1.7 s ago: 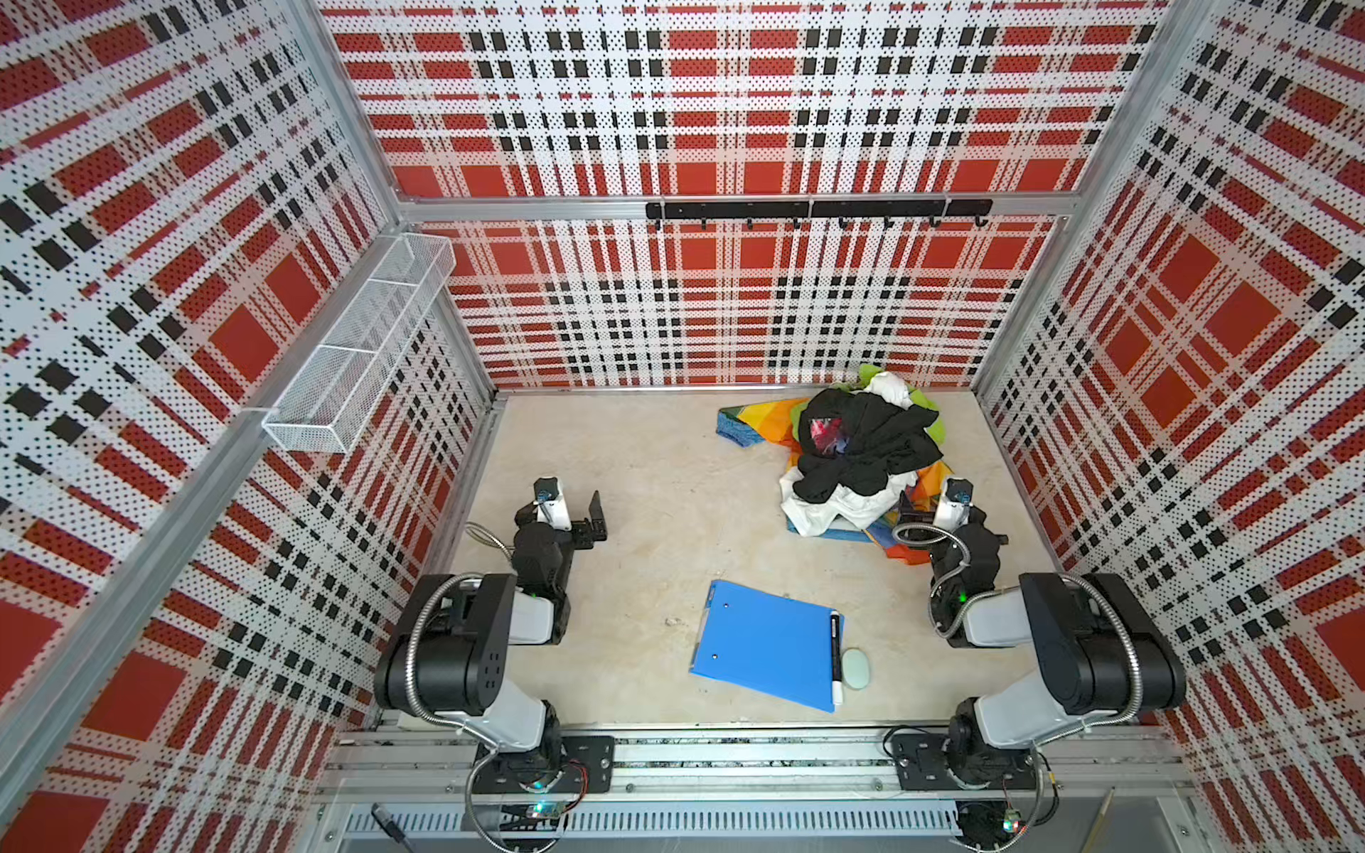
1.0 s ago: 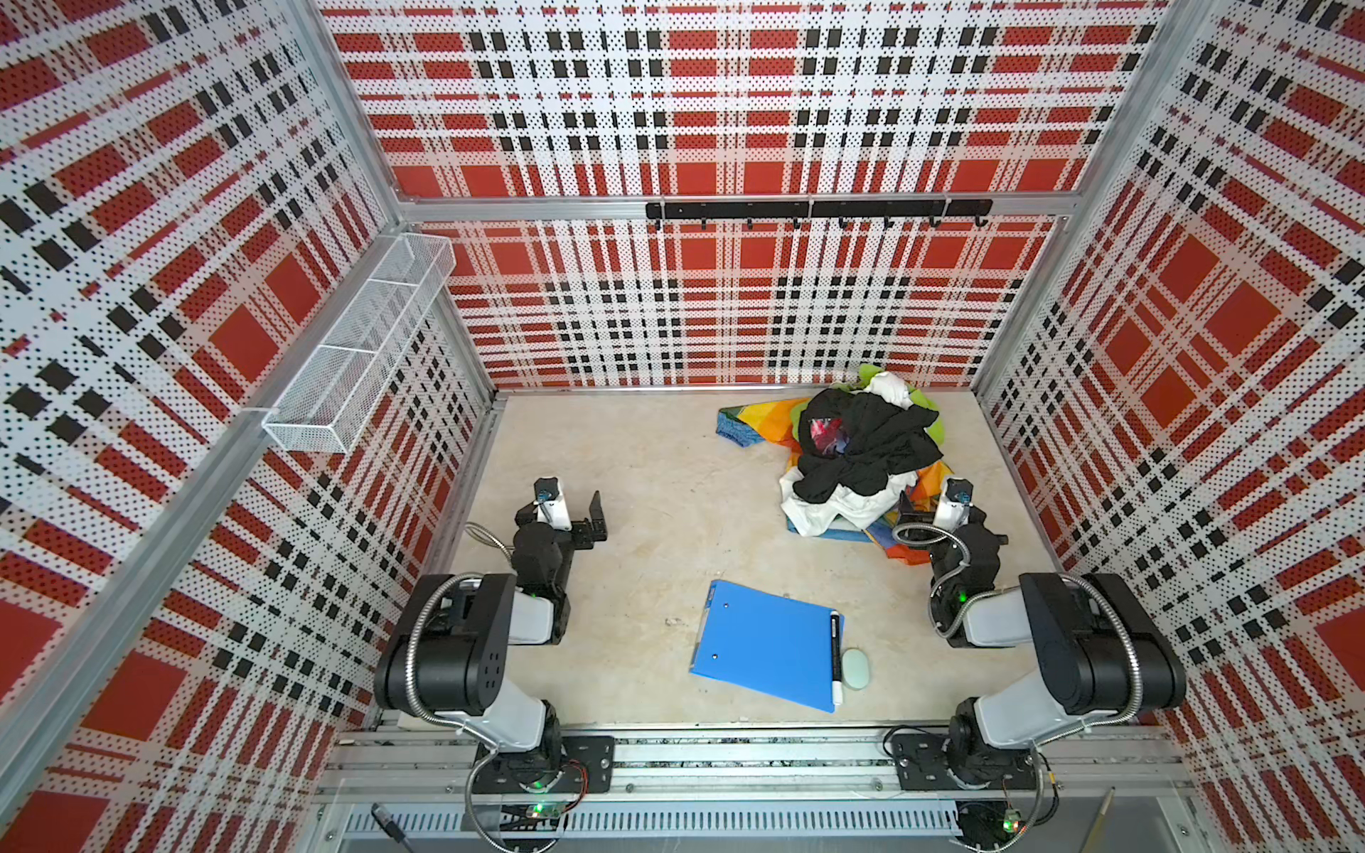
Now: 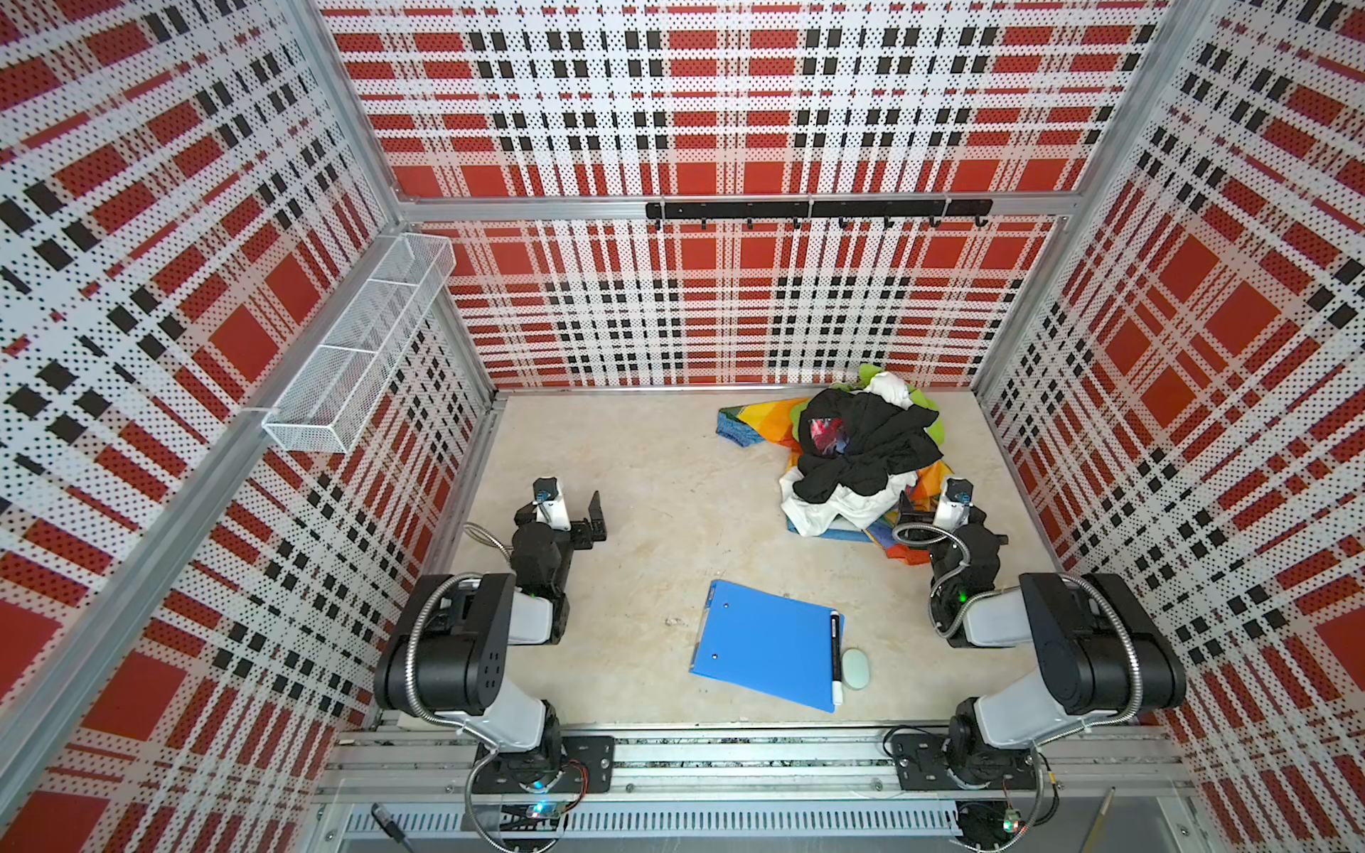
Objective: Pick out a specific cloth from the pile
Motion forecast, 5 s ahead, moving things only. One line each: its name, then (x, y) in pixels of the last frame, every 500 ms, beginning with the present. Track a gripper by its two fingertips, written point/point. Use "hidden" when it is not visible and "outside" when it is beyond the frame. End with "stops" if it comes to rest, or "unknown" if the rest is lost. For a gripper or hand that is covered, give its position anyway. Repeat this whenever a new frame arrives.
black cloth: (864, 441) (864, 441) (864, 441) (864, 441) (864, 441) (864, 441) (862, 440) (859, 425) (856, 389) (847, 373) (837, 384)
left gripper: (535, 493)/(595, 490) (535, 491)/(595, 489) (540, 471)/(605, 469) (592, 430)/(664, 433) (673, 428)/(735, 443) (701, 444)/(753, 466) (700, 448)/(751, 469) stops
right gripper: (902, 493)/(962, 495) (905, 494)/(965, 496) (909, 482)/(973, 485) (915, 450)/(982, 453) (913, 442)/(971, 439) (898, 461)/(941, 448) (887, 468)/(914, 449) (887, 438)/(903, 426) (888, 382)/(896, 376) (871, 354)/(881, 349) (854, 369)/(871, 362)

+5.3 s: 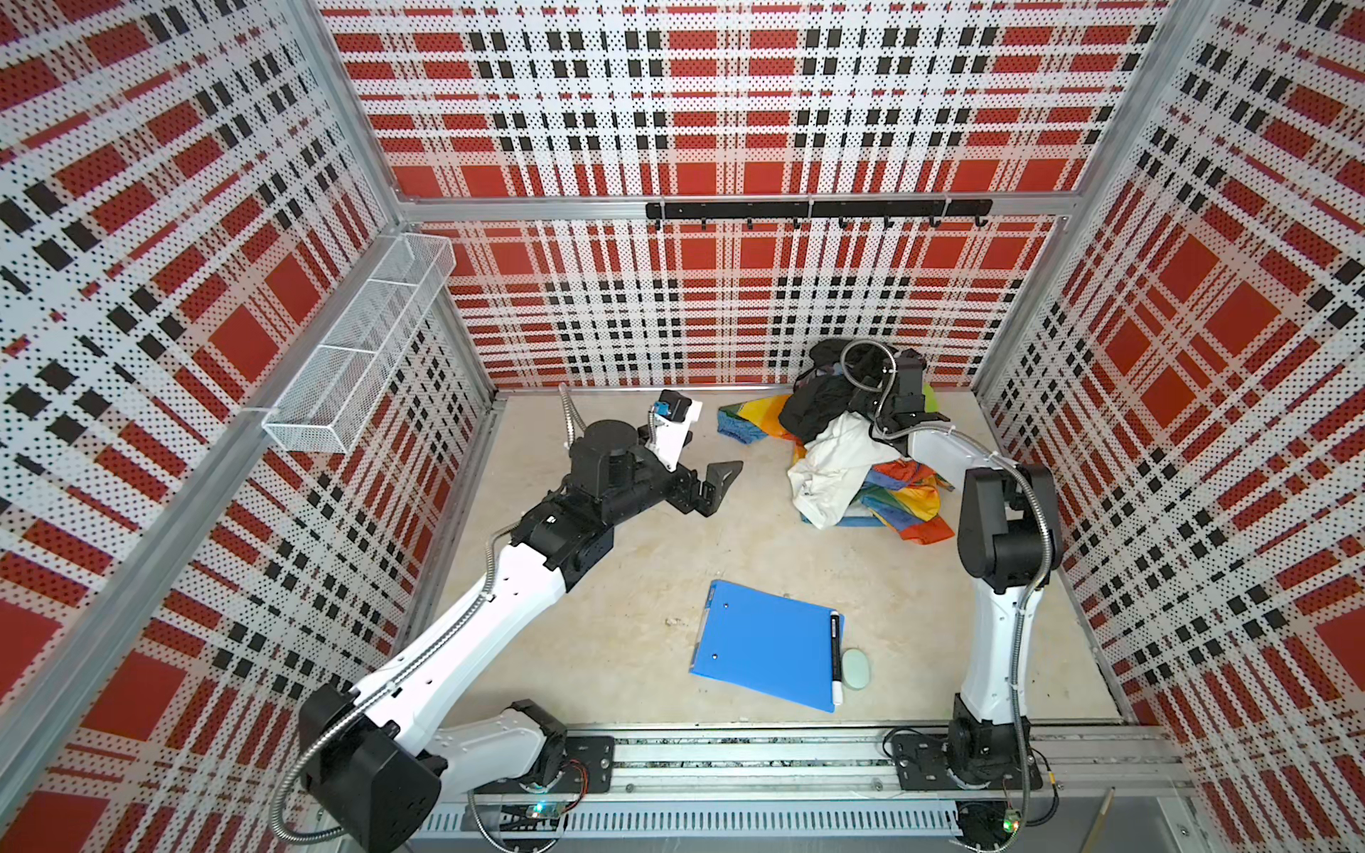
rainbow striped cloth: (866, 465) (866, 465) (866, 465) (866, 465) (865, 464) (864, 461) (870, 462) (876, 463) (873, 455) (842, 436) (847, 433)
black cloth: (836, 388) (841, 388) (843, 387) (844, 386) (844, 388) (843, 392) (834, 401) (812, 407) (777, 415) (758, 408) (759, 407)
white cloth: (840, 461) (847, 457) (850, 456) (852, 455) (852, 456) (851, 458) (858, 460) (862, 457) (846, 450) (797, 424) (778, 429)
right gripper: (849, 380)/(874, 367) (874, 394)/(903, 372) (889, 428)/(918, 405) (901, 468)/(930, 445) (909, 481)/(932, 461) (914, 475)/(927, 463) (925, 461)/(933, 453) (928, 452)/(934, 446) (892, 444)/(898, 438) (846, 412)/(852, 405) (860, 418)/(866, 412)

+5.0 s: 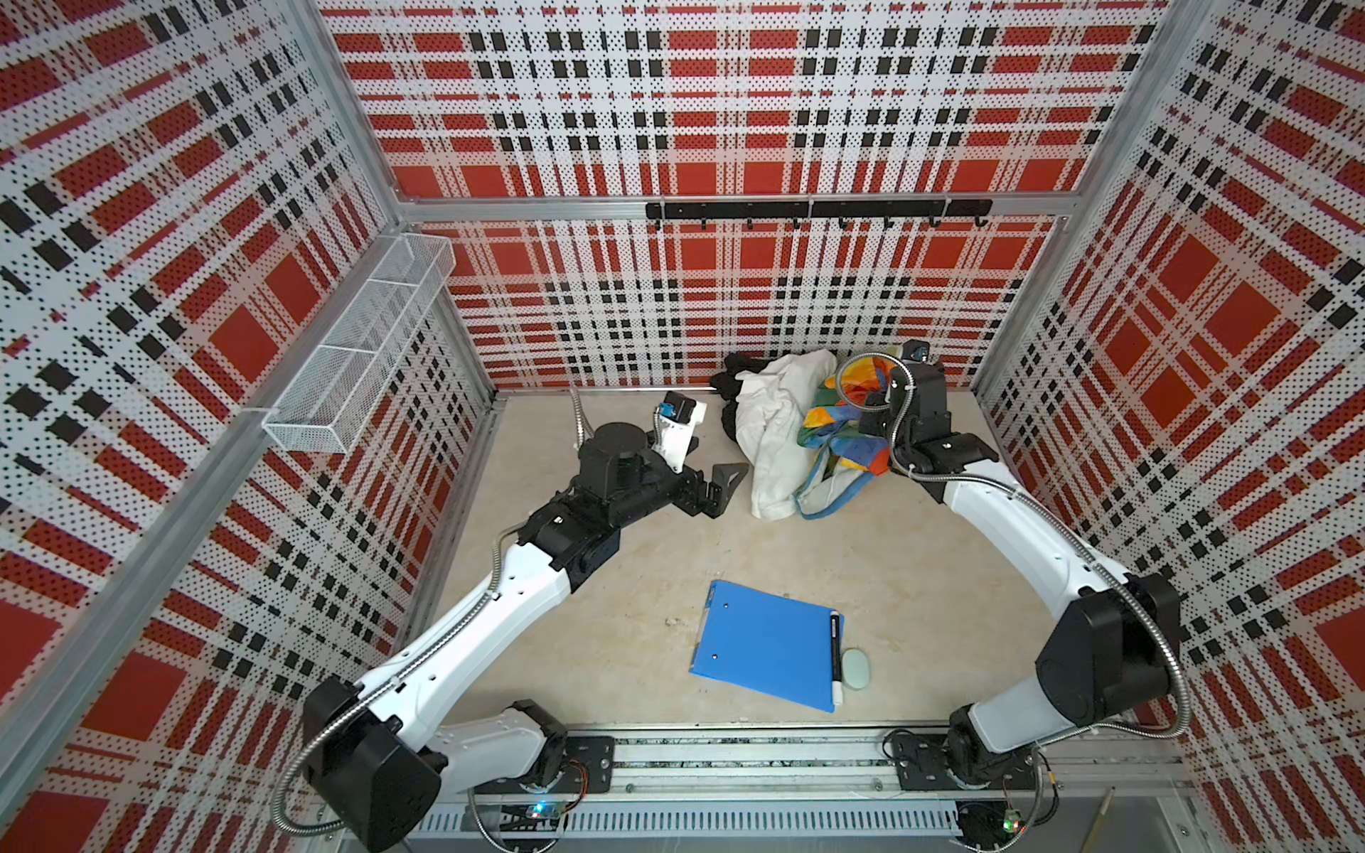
rainbow striped cloth: (847, 433) (857, 451) (865, 426) (878, 404) (904, 356) (894, 376) (854, 392) (860, 397) (860, 423) (758, 443) (663, 360)
white cloth: (778, 429) (771, 433) (762, 435) (755, 443) (751, 446) (751, 446) (751, 446) (751, 446) (751, 446) hidden (751, 446)
lime green cloth: (881, 409) hidden hidden hidden (889, 450) stops
left gripper: (697, 437)/(749, 465) (697, 439)/(749, 465) (701, 441)/(751, 467) (702, 441)/(751, 469) (710, 446)/(755, 473) (781, 401)/(833, 441) (843, 361)/(886, 416) (849, 325)/(884, 378) (847, 374)/(859, 384) (753, 299)/(761, 304) (608, 194)/(617, 201)
right gripper: (860, 418)/(866, 412) (888, 410)/(894, 404) (911, 362)/(918, 357) (951, 322)/(957, 318) (977, 237)/(985, 232) (938, 222)/(948, 218) (892, 259)/(903, 253) (898, 272)/(909, 267) (900, 299)/(911, 293) (888, 330)/(903, 324) (894, 358)/(945, 358)

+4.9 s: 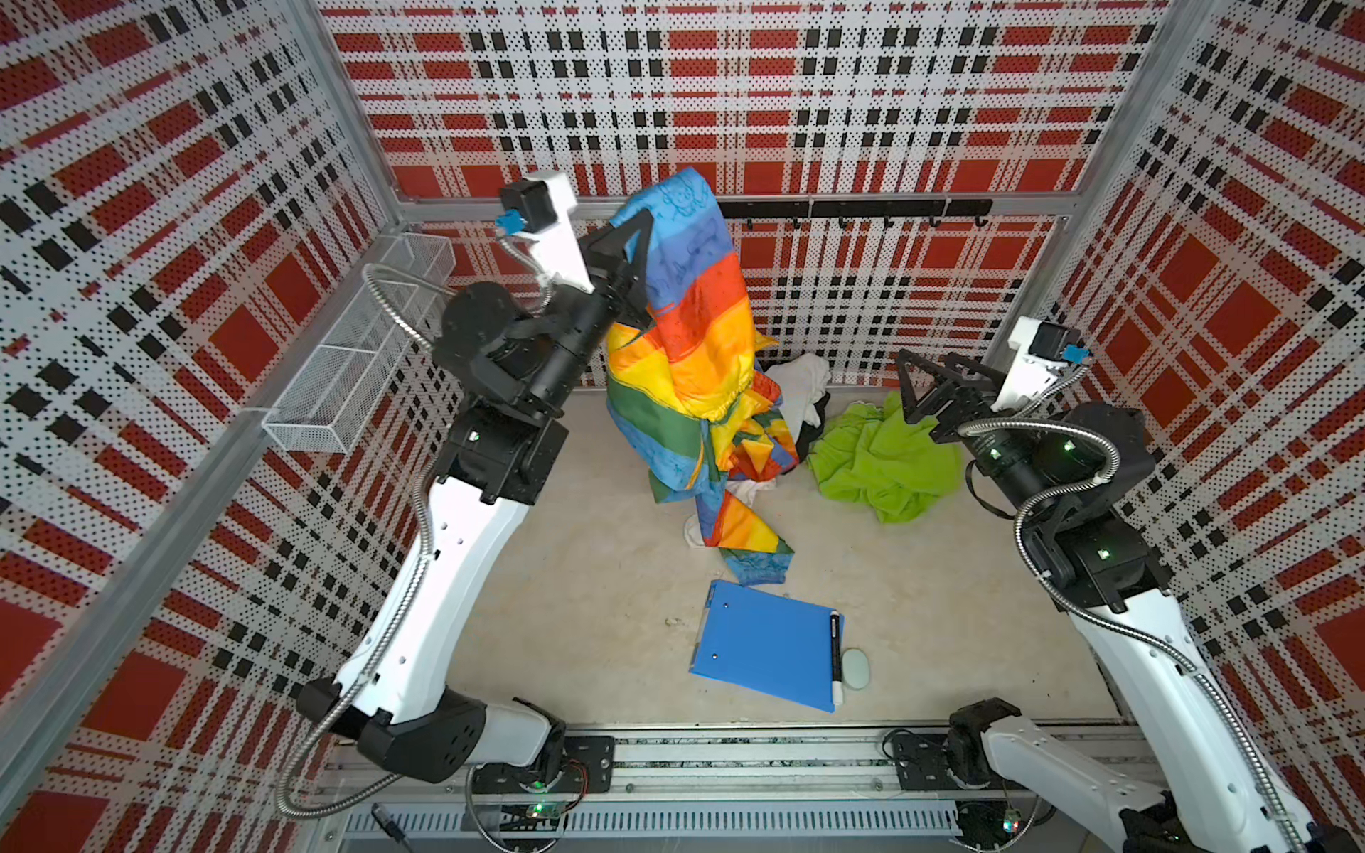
rainbow striped cloth: (691, 367) (496, 320) (514, 323) (529, 299) (511, 358) (554, 411) (578, 461) (597, 493) (605, 504) (593, 503) (581, 497)
left gripper: (642, 209)/(651, 215) (404, 108)/(417, 115) (421, 131)/(432, 138) (431, 143)/(441, 149) (452, 171)/(462, 178) (513, 281)/(521, 286) (546, 360)/(555, 363) (577, 434)/(586, 437) (598, 490)/(606, 495) (589, 501)/(596, 507) (580, 483)/(586, 491)
right gripper: (896, 354)/(947, 354) (881, 385)/(933, 384) (847, 429)/(887, 414) (827, 456)/(860, 433) (827, 456)/(862, 433) (827, 458)/(862, 435) (826, 464)/(860, 440) (823, 467)/(857, 444) (820, 471)/(854, 449) (819, 474)/(854, 453) (822, 477)/(858, 460)

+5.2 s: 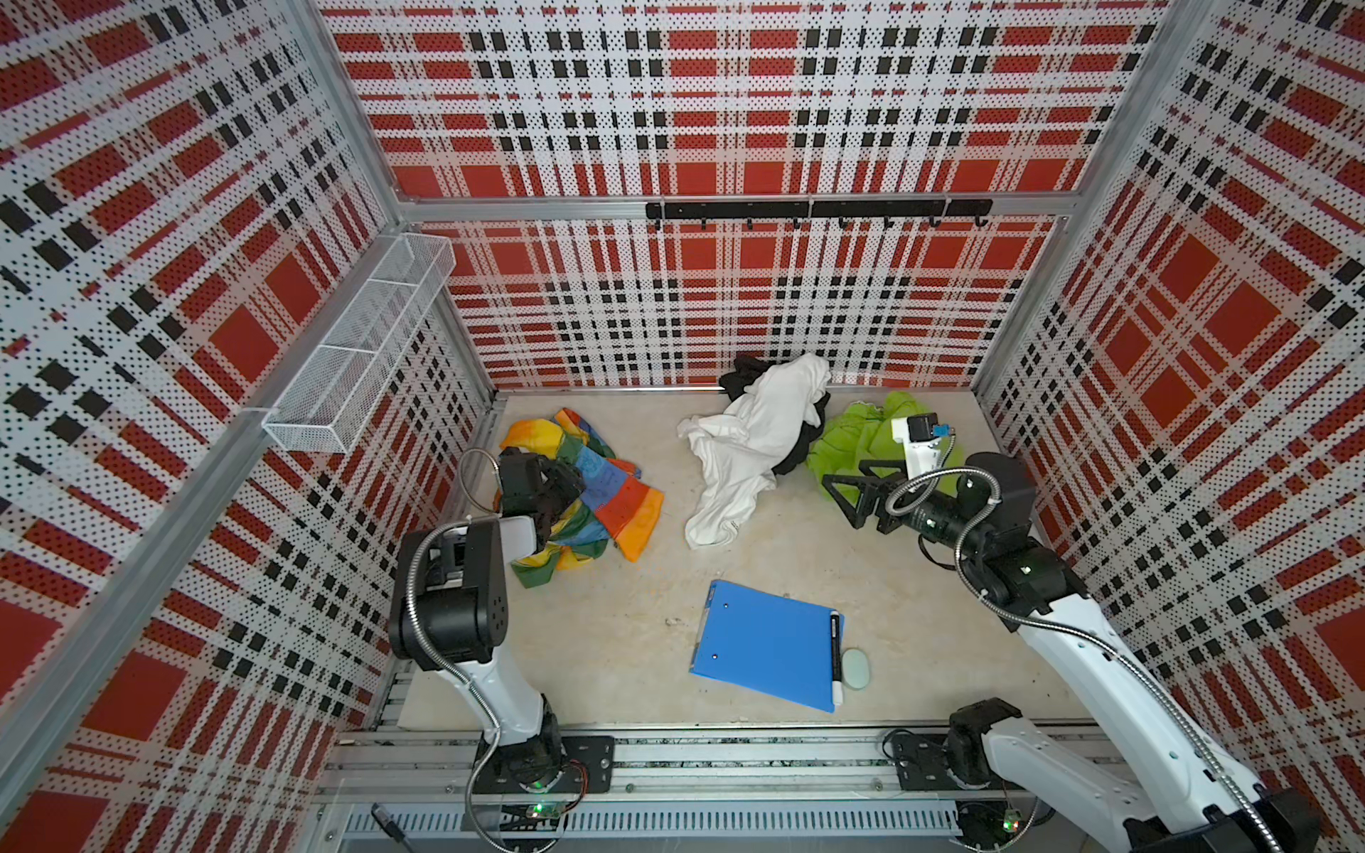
left gripper: (576, 476)/(582, 484) (550, 482)/(580, 514) (547, 476)/(592, 490) (531, 501)/(580, 505) (535, 512)/(593, 508) (537, 504)/(596, 500) stops
right gripper: (823, 478)/(860, 463) (821, 488)/(862, 473) (835, 490)/(883, 481) (861, 499)/(916, 494) (889, 497)/(947, 495) (896, 493)/(955, 495) stops

